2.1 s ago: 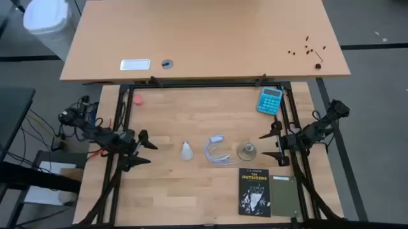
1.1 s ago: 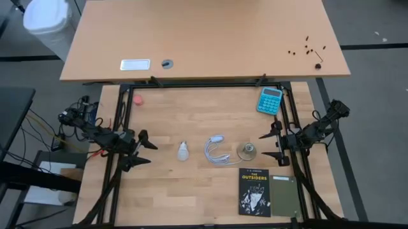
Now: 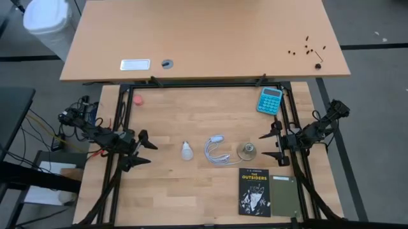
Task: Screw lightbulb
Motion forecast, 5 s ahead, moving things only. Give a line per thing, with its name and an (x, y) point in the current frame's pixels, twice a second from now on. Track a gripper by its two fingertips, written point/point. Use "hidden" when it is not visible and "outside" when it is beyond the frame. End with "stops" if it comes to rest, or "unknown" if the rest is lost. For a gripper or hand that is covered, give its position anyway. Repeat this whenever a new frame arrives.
robot's left gripper: (157, 149)/(150, 162) (157, 149)/(150, 162) (157, 149)/(150, 162) (157, 149)/(150, 162) (157, 149)/(150, 162) (157, 149)/(150, 162) (157, 149)/(150, 162) (157, 149)/(150, 162) (157, 149)/(150, 162) (157, 148)/(150, 161) (155, 140)/(149, 153)
robot's right gripper: (261, 153)/(259, 138) (261, 153)/(259, 138) (261, 153)/(259, 138) (261, 153)/(259, 138) (261, 153)/(259, 138) (261, 153)/(259, 138) (261, 153)/(259, 138) (261, 153)/(259, 138) (261, 153)/(259, 138) (265, 148)/(262, 134) (265, 144)/(261, 131)

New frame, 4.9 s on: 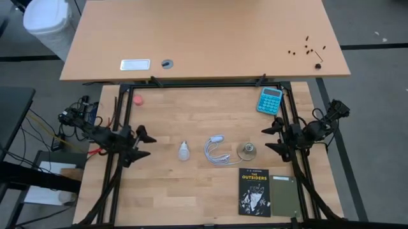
robot's left gripper: (156, 142)/(149, 154) (155, 132)/(152, 143) (158, 131)/(157, 145) (160, 133)/(159, 147) (160, 133)/(160, 148) (166, 131)/(169, 146) (182, 135)/(186, 149) (196, 139)/(198, 153) (193, 140)/(196, 154) (187, 148)/(194, 159) (178, 146)/(187, 156)
robot's right gripper: (265, 144)/(261, 131) (261, 146)/(258, 134) (257, 146)/(255, 134) (258, 142)/(256, 132) (260, 130)/(260, 122) (253, 131)/(255, 118) (229, 139)/(232, 124) (229, 140)/(231, 126) (232, 138)/(235, 125) (230, 132)/(235, 119) (226, 134)/(232, 122)

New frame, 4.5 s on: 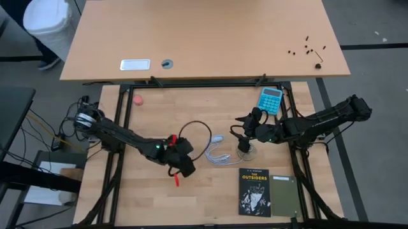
white light bulb: hidden hidden (180, 146) (181, 146) (183, 146) (184, 146) (182, 145) (180, 146) (185, 146) (191, 143) (194, 139)
robot's left gripper: (187, 148)/(194, 159) (178, 146)/(187, 156) (172, 147)/(181, 157) (172, 147)/(182, 156) (173, 148)/(178, 160) (169, 143)/(169, 157) (176, 142)/(170, 153) (178, 141)/(167, 146) (188, 144)/(178, 146) (202, 147)/(192, 150) (204, 141)/(195, 149)
robot's right gripper: (230, 132)/(235, 119) (226, 134)/(232, 122) (225, 135)/(230, 123) (224, 136)/(229, 123) (226, 138)/(231, 125) (227, 141)/(232, 129) (226, 143)/(230, 130) (226, 148)/(229, 135) (226, 148)/(229, 135) (228, 148)/(232, 135) (236, 147)/(242, 136)

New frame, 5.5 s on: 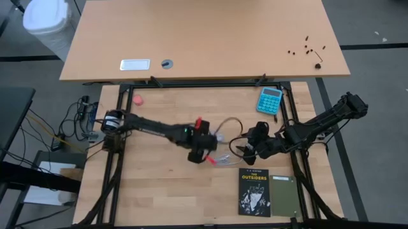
white light bulb: hidden hidden hidden hidden hidden hidden hidden (227, 129) (234, 136) (226, 140) (222, 140)
robot's left gripper: (206, 134)/(204, 147) (200, 128)/(198, 140) (198, 120)/(197, 132) (198, 122)/(199, 133) (202, 126)/(201, 137) (202, 130)/(202, 137) (209, 126)/(209, 133) (228, 126)/(227, 135) (236, 134)/(235, 143) (229, 138)/(229, 146) (223, 138)/(224, 146)
robot's right gripper: (236, 147)/(242, 136) (235, 147)/(240, 136) (234, 147)/(239, 136) (233, 147)/(238, 135) (233, 147)/(238, 135) (233, 147)/(238, 135) (238, 144)/(243, 132) (250, 145)/(256, 134) (257, 151)/(264, 141) (251, 149)/(258, 139) (236, 147)/(242, 136)

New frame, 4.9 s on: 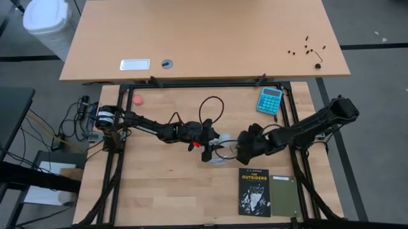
white light bulb: (222, 140) (221, 138) (219, 136) (217, 133) (217, 131) (219, 131) (222, 131) stops
round metal lamp socket: (239, 148) (240, 148) (234, 146) (224, 142) (220, 141) stops
coiled white power cord: (217, 152) (217, 152) (214, 153) (207, 156) stops
robot's left gripper: (224, 138)/(225, 146) (224, 136)/(224, 144) (223, 134)/(223, 142) (217, 131)/(218, 139) (219, 128)/(221, 136) (223, 129)/(225, 137) (221, 130)/(223, 137) (222, 130)/(224, 138) (222, 131)/(224, 139) (221, 131)/(223, 140) (218, 130)/(220, 139)
robot's right gripper: (236, 148)/(242, 137) (249, 147)/(256, 138) (240, 143)/(248, 134) (226, 138)/(233, 129) (227, 136)/(234, 126) (227, 134)/(234, 125) (227, 134)/(234, 125) (226, 137)/(232, 127) (225, 139)/(230, 128) stops

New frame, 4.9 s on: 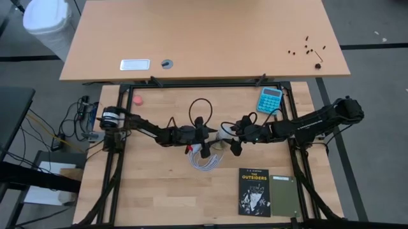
robot's left gripper: (218, 131)/(220, 140) (217, 133)/(219, 142) (215, 132)/(217, 141) (214, 134)/(216, 143) (215, 137)/(218, 145) (217, 133)/(221, 144) (221, 133)/(224, 143) (221, 136)/(224, 142) (222, 134)/(226, 145) (226, 135)/(229, 145) (227, 134)/(230, 142)

